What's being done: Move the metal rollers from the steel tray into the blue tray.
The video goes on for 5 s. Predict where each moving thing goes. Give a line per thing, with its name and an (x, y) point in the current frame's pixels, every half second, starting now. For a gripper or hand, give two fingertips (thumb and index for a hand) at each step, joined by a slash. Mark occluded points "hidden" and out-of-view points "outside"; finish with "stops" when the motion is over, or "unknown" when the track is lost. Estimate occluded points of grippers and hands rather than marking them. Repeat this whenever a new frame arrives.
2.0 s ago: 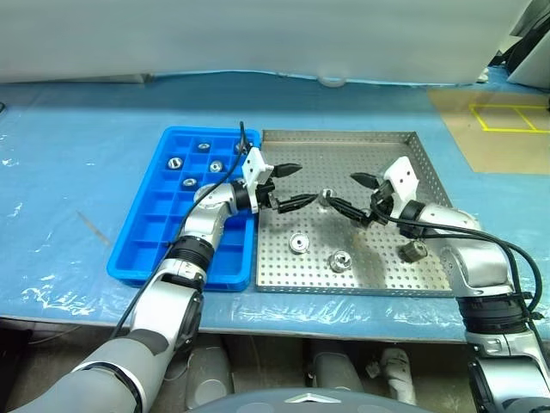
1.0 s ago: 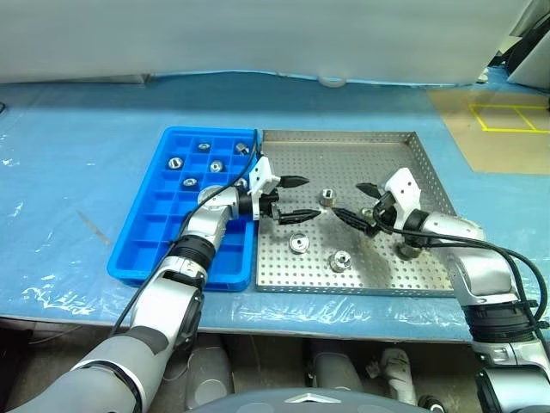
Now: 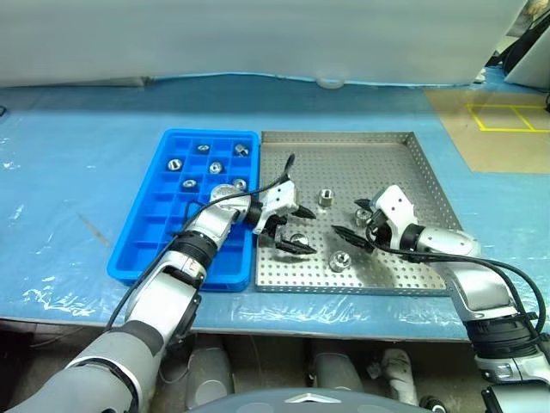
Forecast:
metal roller: (299, 243) (298, 232) (288, 187) (217, 164) (177, 183) (198, 168) hidden (180, 194) (158, 204) (145, 212) (147, 212)
metal roller: (326, 198) (323, 198) (324, 197) hidden hidden hidden hidden (340, 202) (323, 197) (310, 194) (290, 181)
metal roller: (340, 261) (337, 260) (342, 263) (359, 272) (376, 282) (378, 281) (375, 276) (353, 264) (338, 259) (329, 256) (331, 258)
metal roller: (363, 217) (361, 216) (364, 218) (378, 225) hidden (418, 241) (415, 237) hidden hidden (346, 209) (353, 212)
metal roller: hidden hidden hidden hidden (466, 261) (467, 261) (460, 256) hidden hidden (387, 213) (385, 212)
metal roller: hidden hidden (406, 250) hidden (465, 289) (466, 288) (459, 282) hidden hidden (392, 236) (391, 235)
left gripper: (316, 217)/(317, 251) (311, 222)/(311, 245) (299, 177)/(311, 190) (216, 152)/(233, 157) (170, 174)/(189, 173) (192, 158)/(211, 161) (211, 172)/(239, 159) (278, 134)/(304, 152) (298, 149)/(321, 164) (304, 174)/(321, 185) (291, 174)/(305, 183)
right gripper: (354, 201)/(331, 225) (352, 202)/(329, 226) (323, 185)/(303, 210) (264, 167)/(255, 195) (245, 182)/(241, 212) (253, 191)/(247, 222) (258, 190)/(253, 220) (321, 189)/(302, 214) (353, 195)/(327, 216) (375, 201)/(345, 220) (359, 193)/(330, 212)

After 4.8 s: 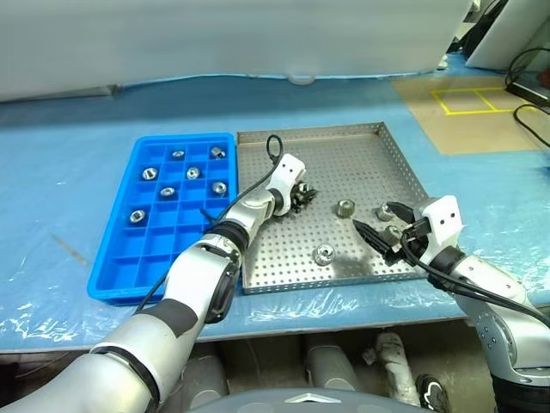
metal roller: (137, 217) (162, 204) hidden hidden (222, 182) (175, 196) (144, 211) (137, 217) (152, 209) (175, 197) (193, 190)
metal roller: (302, 189) (273, 169) (225, 171) (209, 201) (208, 219) (145, 252) (129, 264) (123, 272) (136, 262) (153, 247) hidden
metal roller: (323, 255) (343, 264) (366, 276) hidden hidden (349, 262) (327, 252) (323, 249) (302, 215) (265, 189) (229, 197)
metal roller: (345, 208) (366, 218) hidden hidden (438, 253) hidden (345, 206) (343, 207) hidden hidden hidden
metal roller: (385, 212) hidden (457, 255) (474, 267) (474, 265) hidden (386, 210) (384, 210) hidden hidden hidden
metal roller: (391, 235) hidden (458, 282) (472, 294) (483, 304) hidden (391, 233) (389, 233) hidden hidden hidden
left gripper: (303, 182)/(317, 192) (273, 160)/(288, 169) (222, 160)/(240, 167) (194, 188)/(219, 195) (219, 187)/(245, 201) (304, 178)/(325, 204) (342, 222)/(347, 256) (342, 244)/(341, 267) (316, 208)/(321, 223) (274, 177)/(286, 189) (228, 185)/(247, 190)
right gripper: (387, 203)/(352, 219) (319, 178)/(298, 201) (255, 170)/(248, 199) (242, 182)/(239, 212) (262, 187)/(256, 216) (323, 194)/(305, 219) (374, 205)/(345, 224) (384, 207)/(352, 225) (338, 198)/(314, 220) (286, 190)/(274, 218) (271, 193)/(263, 223)

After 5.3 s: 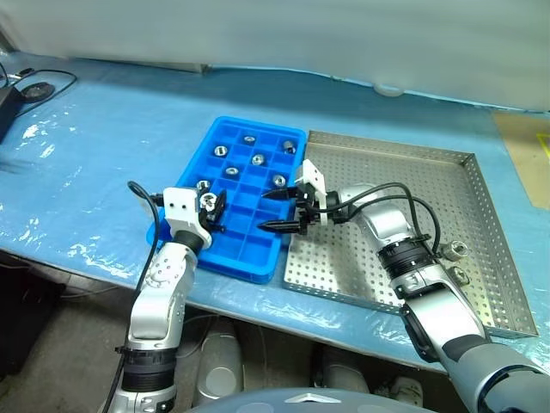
metal roller: (203, 186) (205, 185) (174, 196) (157, 205) (170, 200) (188, 192) (206, 186) (203, 186) (199, 187) (141, 213) (141, 213)
metal roller: hidden hidden (153, 242) (139, 252) hidden hidden hidden hidden hidden (125, 262) (125, 263)
metal roller: (208, 202) (217, 209) (191, 219) (177, 226) (189, 222) (205, 216) (222, 210) hidden hidden (162, 233) (162, 234)
metal roller: hidden hidden hidden (362, 211) (322, 201) (274, 187) (245, 181) hidden hidden (192, 212) (192, 212)
metal roller: (455, 250) (454, 250) hidden hidden (421, 228) (441, 242) (460, 256) (454, 251) (449, 246) (387, 213) (387, 213)
metal roller: (456, 277) (455, 275) hidden hidden hidden hidden (459, 284) (455, 278) (451, 273) (393, 234) (394, 235)
left gripper: (201, 189)/(224, 190) (207, 176)/(238, 182) (297, 160)/(319, 176) (313, 171)/(333, 191) (276, 170)/(300, 186) (230, 167)/(258, 181) (206, 166)/(235, 181) (237, 164)/(263, 180) (268, 161)/(290, 180) (341, 172)/(358, 197) (334, 176)/(351, 201)
right gripper: (261, 195)/(257, 226) (261, 195)/(256, 225) (333, 175)/(308, 191) (357, 196)/(335, 202) (313, 192)/(299, 200) (262, 178)/(256, 190) (237, 172)/(233, 185) (274, 164)/(262, 180) (310, 157)/(290, 176) (397, 200)/(366, 197) (407, 183)/(380, 191)

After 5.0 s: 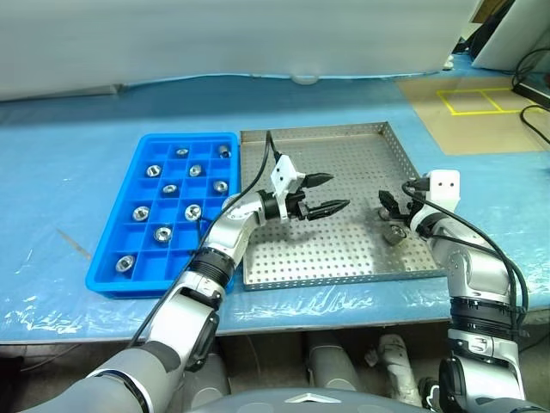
metal roller: (141, 213) (146, 211) (161, 204) (181, 196) (196, 189) (196, 189) (198, 188) (189, 191) (155, 205) (151, 208) (151, 208)
metal roller: (125, 263) (130, 260) hidden hidden hidden hidden (175, 229) hidden (138, 252) (134, 256) (134, 256)
metal roller: (162, 234) (167, 231) (180, 226) (198, 219) (211, 213) (211, 212) (213, 211) (206, 214) (175, 226) stops
metal roller: (192, 212) (198, 210) (212, 206) (229, 202) (243, 197) (243, 196) hidden (246, 197) hidden (214, 194) (291, 156)
metal roller: (387, 213) (389, 212) (343, 207) (291, 206) (247, 209) (235, 224) (224, 235) (229, 241) hidden hidden hidden
metal roller: (394, 235) (397, 248) (411, 256) (427, 268) (439, 279) (441, 284) (444, 286) (434, 278) (400, 255) (399, 251) (399, 249)
left gripper: (334, 176)/(351, 201) (327, 176)/(344, 201) (292, 179)/(310, 203) (250, 185)/(270, 208) (213, 193)/(235, 215) (201, 205)/(222, 227) (200, 205)/(221, 226) (250, 194)/(265, 217) (314, 203)/(321, 230) (326, 208)/(332, 236) (323, 209)/(330, 237)
right gripper: (407, 183)/(380, 191) (389, 193)/(371, 201) (338, 192)/(325, 202) (279, 195)/(275, 208) (230, 202)/(232, 216) (216, 217)/(217, 233) (211, 220)/(210, 239) (264, 189)/(256, 216) (366, 195)/(339, 208) (413, 219)/(384, 228) (397, 239)/(381, 245)
human hand: outside outside outside outside outside outside outside (475, 154)/(459, 161) (228, 173)/(214, 175) (217, 197)/(208, 191) (296, 159)/(286, 151)

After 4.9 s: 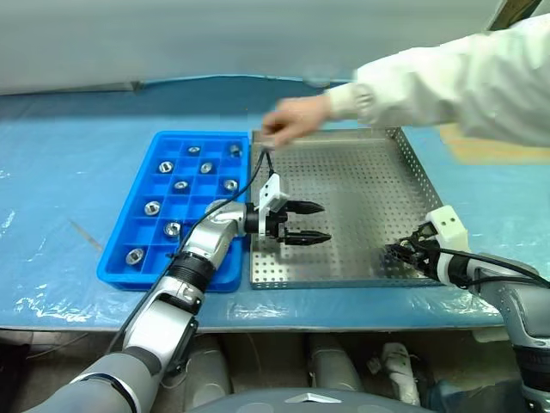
metal roller: (151, 208) (151, 208) (152, 207) (173, 198) (206, 186) (223, 182) (223, 182) hidden (152, 207) (153, 207) (161, 204)
metal roller: (134, 256) (134, 256) (134, 256) hidden hidden (200, 219) hidden hidden (136, 257) (136, 257) (143, 253)
metal roller: (172, 229) (172, 229) (172, 229) hidden (221, 211) (236, 206) (236, 206) hidden (173, 227) (172, 229) hidden
metal roller: (267, 140) (387, 220) hidden hidden (444, 261) (460, 274) (460, 274) (436, 252) (385, 223) (376, 213) (328, 174)
metal roller: hidden hidden hidden (209, 253) (234, 245) (247, 241) (247, 241) (240, 244) hidden hidden (201, 256)
metal roller: (402, 251) (384, 240) (316, 211) (272, 183) (252, 190) (256, 188) (265, 193) (242, 196) (198, 207) (198, 207) hidden
left gripper: (325, 209)/(332, 237) (316, 210)/(324, 238) (303, 200)/(312, 227) (255, 183)/(272, 206) (207, 199)/(234, 216) (214, 202)/(238, 220) (226, 200)/(250, 221) (274, 194)/(292, 216) (320, 191)/(331, 218) (314, 193)/(325, 220) (288, 188)/(302, 213)
right gripper: (401, 241)/(385, 247) (378, 231)/(367, 238) (308, 202)/(298, 212) (260, 177)/(253, 189) (240, 185)/(235, 199) (244, 184)/(240, 196) (260, 177)/(250, 193) (318, 162)/(299, 176) (399, 183)/(372, 186) (373, 199)/(357, 201) (313, 156)/(303, 163)
human hand: (272, 144)/(263, 134) (394, 222)/(376, 217) (486, 217)/(457, 200) outside outside outside outside outside outside outside outside

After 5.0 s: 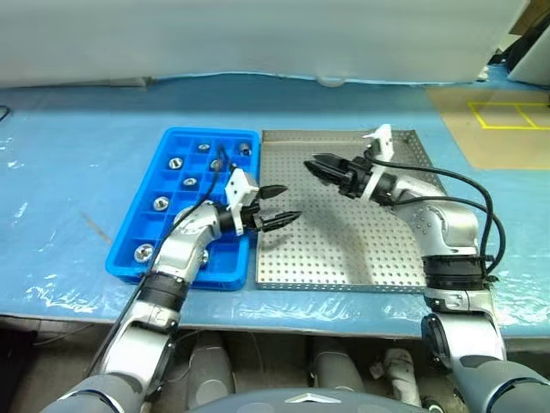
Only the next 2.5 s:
metal roller: (161, 204) (193, 191) (214, 185) (210, 186) (186, 194) (160, 204)
metal roller: (143, 253) (173, 236) hidden hidden hidden (143, 253)
metal roller: hidden hidden (229, 209) (232, 208) hidden (180, 225)
metal roller: (328, 174) (270, 179) (271, 213) (272, 225) hidden hidden
metal roller: (201, 256) (223, 249) (242, 244) (238, 245) (229, 248) hidden
metal roller: hidden (240, 200) (255, 196) (260, 196) hidden hidden
left gripper: (288, 188)/(302, 213) (245, 196)/(267, 216) (234, 202)/(253, 225) (250, 202)/(269, 225) (284, 195)/(297, 220) (308, 194)/(320, 220)
right gripper: (313, 156)/(303, 163) (253, 170)/(250, 182) (249, 207)/(247, 221) (267, 200)/(261, 221) (310, 190)/(296, 208) (346, 185)/(325, 197)

